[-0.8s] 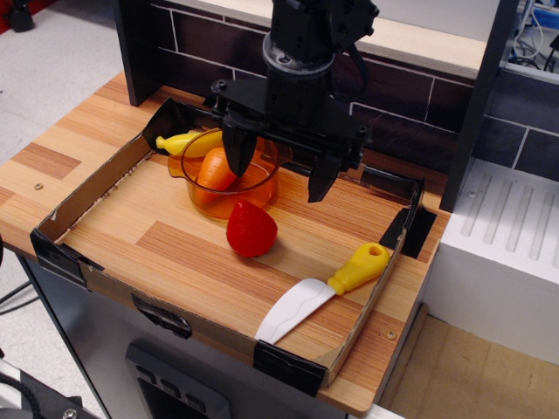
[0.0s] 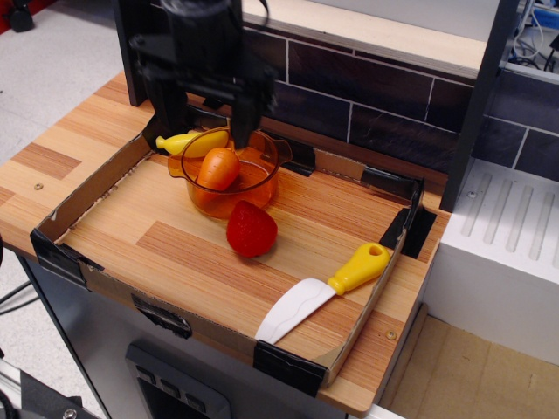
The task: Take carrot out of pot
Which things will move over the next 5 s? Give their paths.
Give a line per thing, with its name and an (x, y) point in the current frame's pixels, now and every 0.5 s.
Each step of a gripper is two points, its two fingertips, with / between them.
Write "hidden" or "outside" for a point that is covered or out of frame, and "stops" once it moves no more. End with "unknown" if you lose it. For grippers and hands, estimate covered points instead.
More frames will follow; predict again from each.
orange toy carrot: (216, 174) (216, 174) (216, 174) (216, 174) (218, 173) (223, 172) (228, 153) (221, 139) (165, 159) (138, 193) (131, 236)
black robot gripper: (173, 129)/(240, 148) (148, 119)/(212, 137) (175, 136)/(237, 150) (194, 154)/(254, 172) (197, 169)/(256, 183) (197, 180)/(254, 188) (204, 168)/(253, 175) (200, 159)/(242, 167) (145, 179)/(186, 193) (118, 211)/(158, 228) (108, 251)/(147, 269)

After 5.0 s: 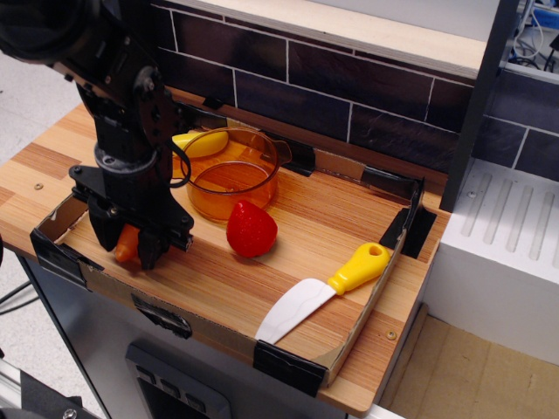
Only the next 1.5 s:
orange toy carrot: (131, 236) (138, 236) (148, 236) (148, 236)
black robot gripper: (108, 251)/(147, 269) (101, 236)/(154, 258) (97, 192)/(160, 210) (79, 120)/(149, 136)

